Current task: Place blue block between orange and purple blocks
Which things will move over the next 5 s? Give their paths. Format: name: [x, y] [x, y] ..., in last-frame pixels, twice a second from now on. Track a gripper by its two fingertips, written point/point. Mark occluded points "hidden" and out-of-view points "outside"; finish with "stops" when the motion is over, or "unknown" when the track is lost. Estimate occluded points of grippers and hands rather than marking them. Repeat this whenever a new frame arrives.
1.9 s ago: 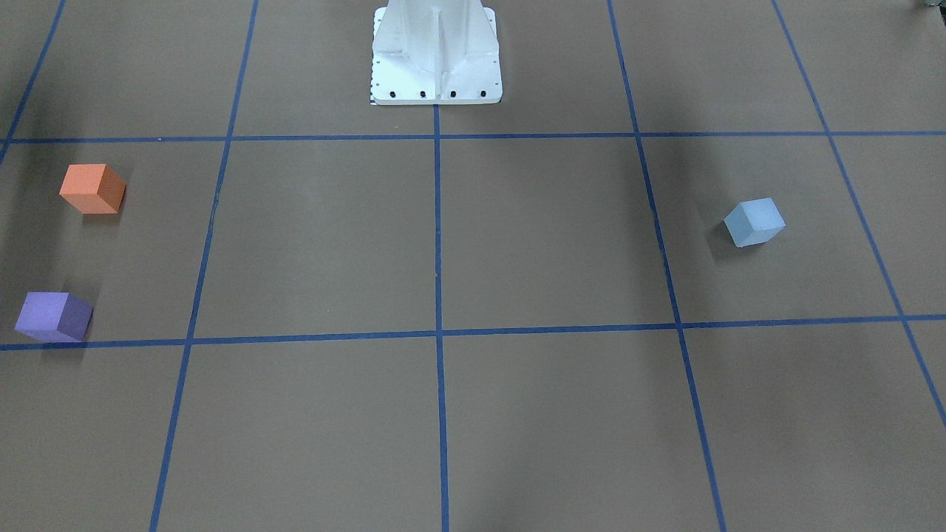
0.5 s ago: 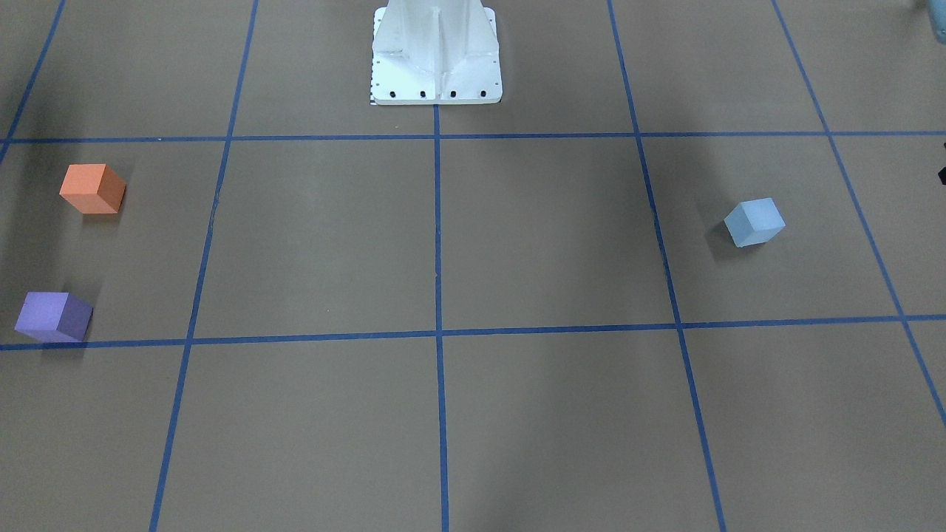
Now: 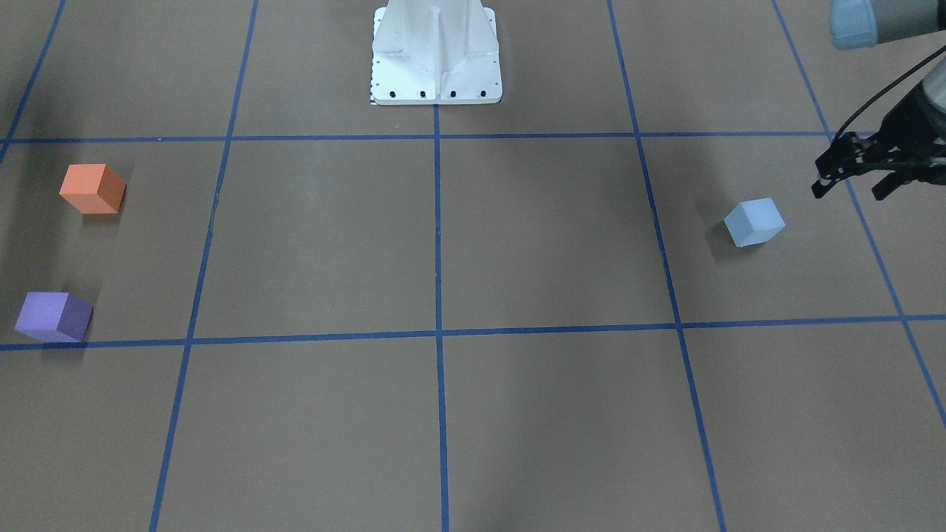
light blue block: [754, 222] [754, 222] [754, 222] [741, 224] [717, 229] [693, 234] [604, 241] [500, 247] [453, 260] [446, 267] [446, 267]
robot's left gripper: [859, 199]/[803, 199] [810, 204]/[760, 211] [790, 206]/[743, 215] [777, 213]/[731, 221] [754, 213]/[724, 218] [717, 222]/[687, 227] [626, 228]/[591, 231] [516, 233]/[481, 233] [464, 256]/[431, 256] [463, 260]/[429, 259] [478, 260]/[425, 260]
robot's right gripper: outside outside outside outside outside outside outside [49, 231]/outside [167, 214]/[100, 216] [209, 163]/[137, 168] [297, 138]/[225, 141]

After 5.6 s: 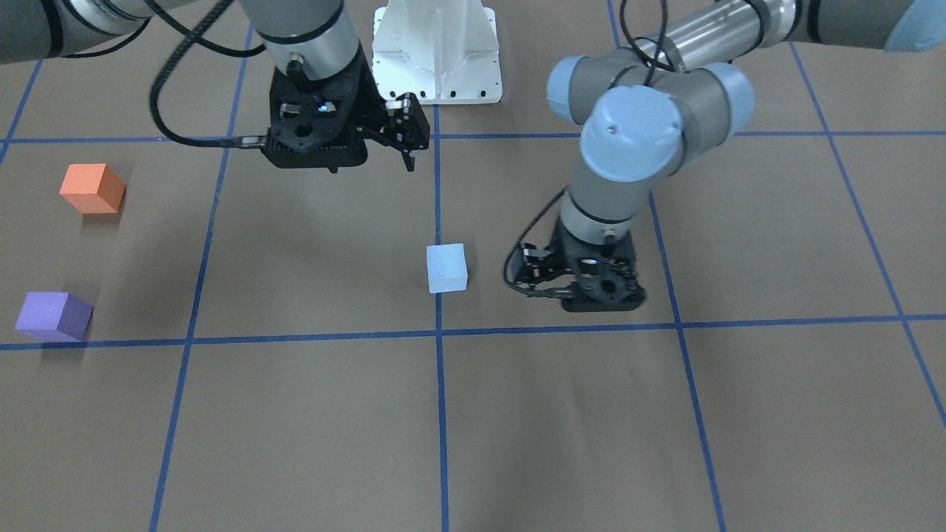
light blue block: [446, 267] [447, 269] [448, 271] [445, 267] [439, 257] [433, 247] [356, 237] [221, 228] [85, 219] [20, 223] [28, 234]
robot's left gripper: [624, 295]/[564, 296] [795, 289]/[731, 284] [843, 282]/[778, 276] [845, 283]/[781, 277] [845, 283]/[780, 277] [850, 282]/[785, 277] [899, 277]/[833, 271] outside/[943, 245] outside stops
robot's right gripper: [423, 170]/[355, 174] [473, 216]/[412, 223] [476, 246]/[421, 254] [471, 263]/[420, 272] [470, 268]/[426, 276] [472, 260]/[438, 267] [383, 209]/[342, 215] [202, 195]/[157, 200] [67, 205]/[25, 209] [40, 229]/[1, 232] [61, 240]/[22, 244]

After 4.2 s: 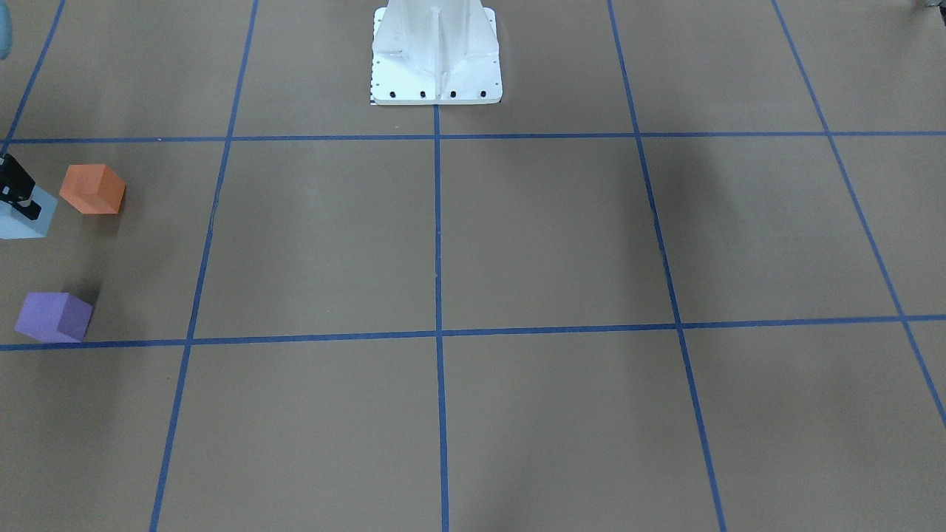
light blue block: [24, 214] [17, 231] [40, 237] [65, 242] [73, 246] [73, 249] stops
robot's right gripper: [48, 216]/[9, 220] [45, 237]/[7, 240] [73, 242]/[35, 246] [101, 248]/[66, 251] [105, 249]/[71, 252] [108, 256]/[73, 259] [107, 257]/[70, 260] [111, 253]/[58, 258] [54, 242]/outside outside outside

